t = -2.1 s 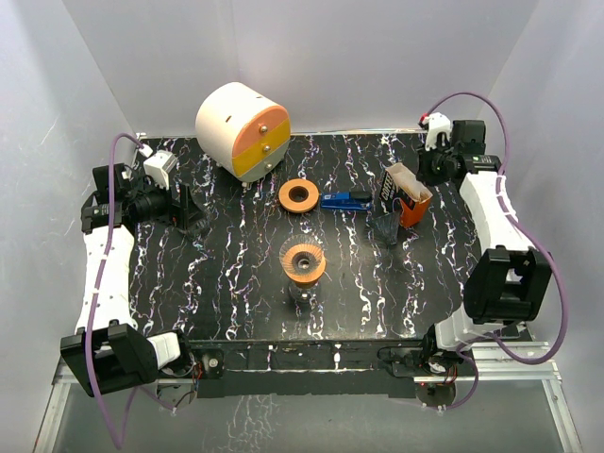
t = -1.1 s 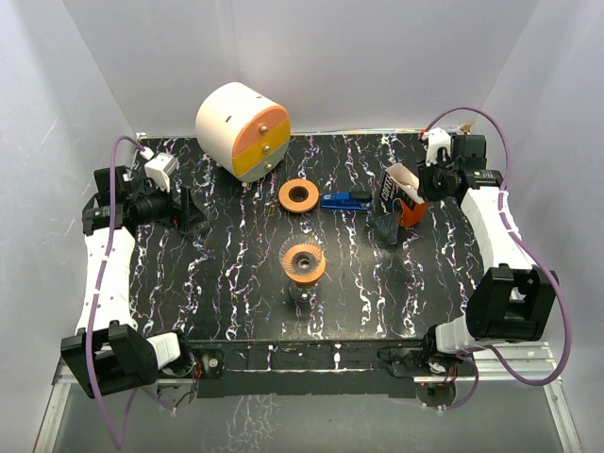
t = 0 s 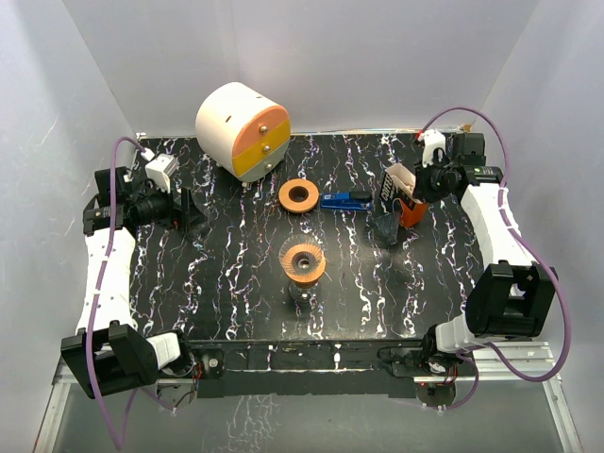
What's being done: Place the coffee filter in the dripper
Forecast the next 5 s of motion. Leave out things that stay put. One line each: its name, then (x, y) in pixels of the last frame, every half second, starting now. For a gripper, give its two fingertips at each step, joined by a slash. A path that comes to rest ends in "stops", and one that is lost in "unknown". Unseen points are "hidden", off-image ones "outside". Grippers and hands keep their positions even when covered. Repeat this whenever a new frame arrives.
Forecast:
white paper coffee filter: (406, 186) (408, 203) (408, 243) (402, 284) (402, 284) (400, 277) (395, 256) (390, 235) (385, 215) (367, 201) (348, 199)
robot's left gripper: (184, 210)/(206, 217) (184, 210)/(206, 217) (201, 197)/(220, 209) (209, 203)/(227, 217) (209, 207)/(227, 221) (207, 206)/(226, 221) (207, 209)/(226, 224) (207, 210)/(226, 225) (224, 198)/(240, 216) (277, 159)/(284, 179) (321, 177)/(320, 193)
robot's right gripper: (413, 195)/(415, 194) (418, 186)/(420, 185) (417, 170)/(418, 169) (413, 222)/(421, 217) (412, 283)/(426, 268) (409, 279)/(421, 266) (411, 272)/(417, 265) (413, 264)/(414, 262) (403, 218)/(403, 217) (365, 179)/(366, 178) (355, 183)/(355, 181)

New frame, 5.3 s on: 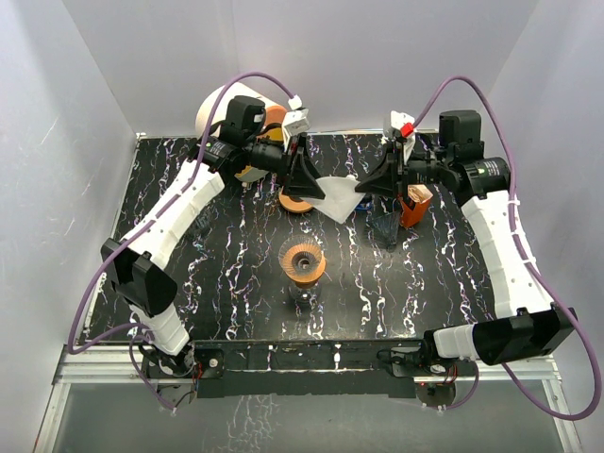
white paper coffee filter: (336, 197) (334, 201) (331, 204) (330, 207) (330, 209) (330, 208) (331, 208) (329, 209) (329, 213) stops
robot's left gripper: (326, 187)/(326, 194) (321, 187)/(321, 187) (322, 203)/(322, 204) (321, 205)/(321, 205) (322, 206)/(322, 206) (322, 205)/(322, 206) (323, 203)/(323, 204) (320, 206)/(320, 207) (319, 210)/(319, 210) stops
robot's right gripper: (354, 187)/(354, 186) (364, 194)/(371, 168) (363, 187)/(368, 169) (354, 215)/(352, 195) (350, 219)/(349, 208) (351, 212)/(352, 209) (355, 206)/(356, 205) (355, 211)/(363, 196) (352, 213)/(353, 202) (348, 211)/(349, 202) (346, 212)/(347, 204)

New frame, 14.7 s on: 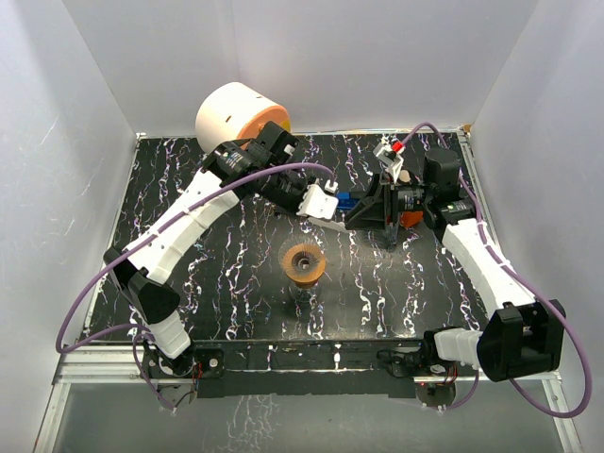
robot's left gripper: (316, 216)/(316, 217) (319, 218)/(319, 218) (320, 218)/(320, 218) (320, 218)/(320, 218) (320, 218)/(320, 218) (323, 213)/(319, 222) (329, 206)/(320, 228) (331, 207)/(323, 227) (330, 210)/(323, 226) stops

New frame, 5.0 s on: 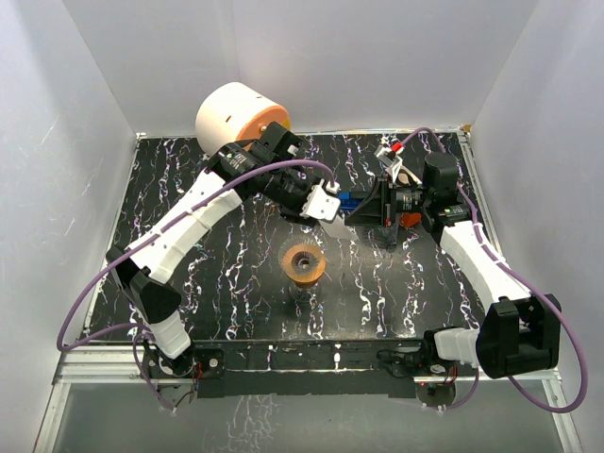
robot's left gripper: (329, 211)/(322, 225) (329, 212)/(323, 226) (329, 215)/(323, 228) (331, 222)/(325, 232) (328, 229)/(328, 229) (328, 227)/(328, 227) (331, 224)/(331, 225) (335, 222)/(335, 223) stops

